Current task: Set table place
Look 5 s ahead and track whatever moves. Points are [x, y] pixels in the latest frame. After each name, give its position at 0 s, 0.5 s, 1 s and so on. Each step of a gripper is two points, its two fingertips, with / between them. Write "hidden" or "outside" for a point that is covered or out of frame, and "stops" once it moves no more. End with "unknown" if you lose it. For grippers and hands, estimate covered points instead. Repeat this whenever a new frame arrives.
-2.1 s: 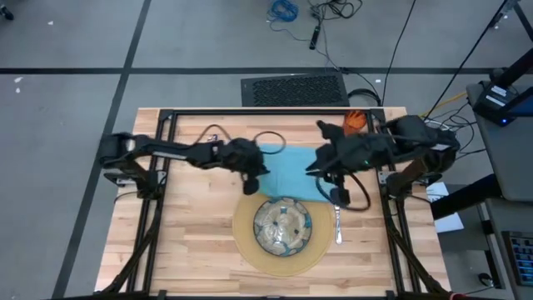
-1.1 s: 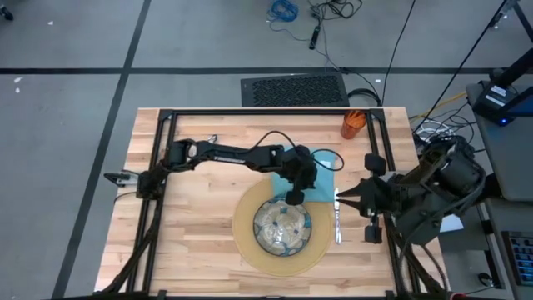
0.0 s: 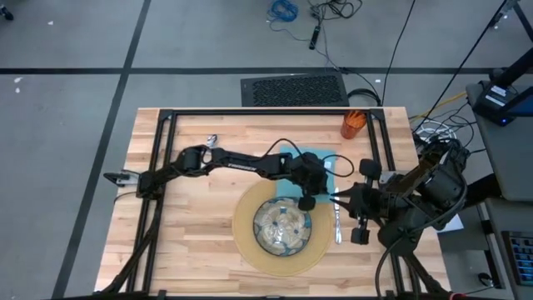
robot's left gripper: [329, 193]/[329, 193] [335, 192]/[333, 199] [334, 197]/[332, 206] [324, 189]/[323, 198] [281, 126]/[282, 137] [214, 108]/[217, 119] [189, 111]/[193, 122] [188, 125]/[191, 136] [189, 125]/[192, 136] [189, 125]/[192, 136] [193, 130]/[196, 140]
robot's right gripper: [331, 198]/[332, 195] [332, 198]/[332, 195] [332, 198]/[333, 195] [332, 198]/[333, 195] [326, 185]/[327, 182] [315, 169]/[320, 163] [299, 165]/[304, 162] [304, 172]/[309, 169] [307, 170]/[310, 167] [309, 168]/[311, 166] [308, 168]/[314, 163]

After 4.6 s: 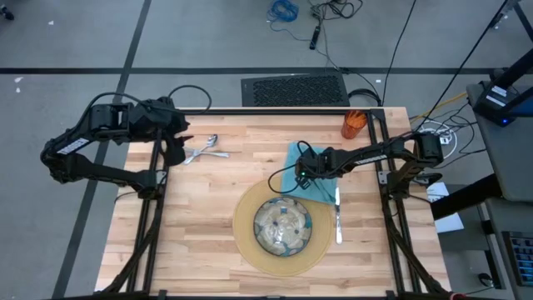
robot's left gripper: [189, 125]/[192, 136] [199, 133]/[201, 143] [210, 139]/[212, 148] [213, 141]/[215, 151] [236, 155]/[237, 164] [268, 167]/[269, 175] [286, 176]/[286, 183] [291, 179]/[292, 186] [291, 183]/[291, 190] stops
robot's right gripper: [309, 168]/[311, 166] [309, 168]/[315, 163] [308, 170]/[314, 165] [309, 168]/[310, 167] [309, 168]/[309, 168] [307, 164]/[307, 164] [306, 162]/[306, 162] [306, 162]/[306, 162] [305, 162]/[305, 162] [314, 155]/[314, 155] [328, 154]/[328, 154]

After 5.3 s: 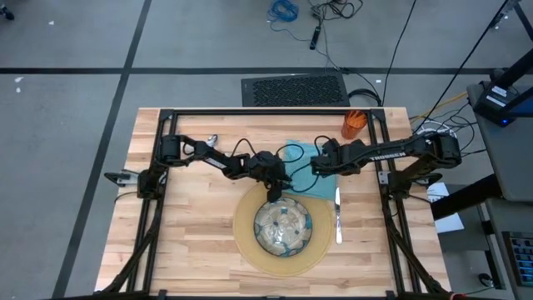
robot's right gripper: [336, 155]/[339, 153] [318, 169]/[323, 165] [326, 193]/[329, 188] [332, 204]/[335, 198] [330, 203]/[333, 197] [327, 199]/[330, 193] [324, 201]/[326, 195] [326, 213]/[327, 207] [326, 210]/[328, 199] stops

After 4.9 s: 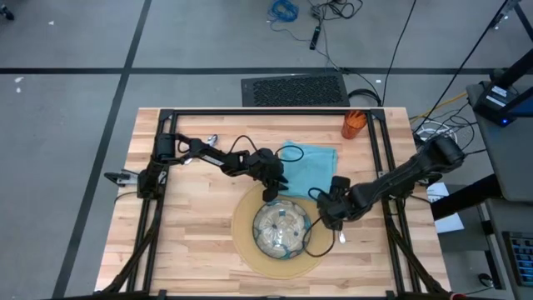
robot's left gripper: [284, 188]/[284, 194] [284, 189]/[284, 194] [284, 190]/[284, 195] [284, 190]/[284, 195] [284, 190]/[284, 195] [284, 190]/[284, 195] [281, 190]/[281, 196] [286, 177]/[286, 185] [295, 164]/[296, 173] [300, 166]/[302, 174] [299, 165]/[301, 174]
robot's right gripper: [326, 209]/[328, 196] [328, 203]/[329, 191] [327, 202]/[328, 193] [326, 196]/[326, 195] [325, 192]/[325, 192] [316, 194]/[316, 194] [328, 195]/[328, 195] [323, 199]/[323, 199] [321, 200]/[321, 200] [321, 200]/[321, 200] [314, 192]/[314, 192]

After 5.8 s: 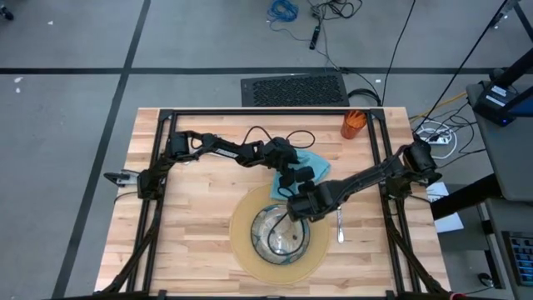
robot's left gripper: [299, 164]/[301, 173] [299, 164]/[301, 173] [299, 165]/[300, 173] [296, 163]/[297, 172] [293, 149]/[295, 158] [292, 148]/[293, 157] [290, 152]/[290, 161] [280, 158]/[279, 167] [274, 163]/[275, 172] [275, 159]/[276, 167] [272, 158]/[272, 167]
robot's right gripper: [302, 191]/[302, 189] [305, 195]/[305, 186] [310, 181]/[317, 173] [316, 199]/[323, 192] [314, 202]/[320, 194] [311, 195]/[318, 189] [312, 187]/[320, 181] [317, 184]/[324, 178] [316, 163]/[322, 157] [316, 163]/[321, 158] [316, 196]/[320, 191]

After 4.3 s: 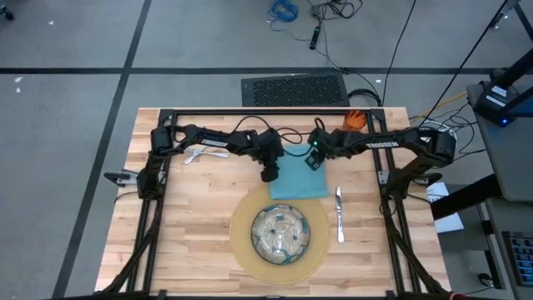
light blue cloth napkin: [298, 172] [295, 170] [293, 169] [291, 166] [288, 162] [284, 157] [282, 153] [285, 154] [285, 153] stops
robot's left gripper: [276, 162]/[277, 170] [274, 158]/[274, 167] [272, 159]/[272, 167] [272, 165]/[273, 173] [270, 171]/[271, 180] [264, 168]/[267, 175] [269, 169]/[272, 177] [267, 157]/[269, 165] [271, 154]/[272, 163] [263, 157]/[264, 165] [260, 163]/[263, 171]
robot's right gripper: [314, 153]/[320, 148] [315, 184]/[319, 179] [318, 195]/[322, 190] [314, 174]/[319, 169] [315, 157]/[319, 152] [311, 148]/[315, 144] [310, 136]/[315, 132] [313, 143]/[317, 138] [303, 156]/[308, 151] [303, 166]/[307, 162] [301, 158]/[304, 153]

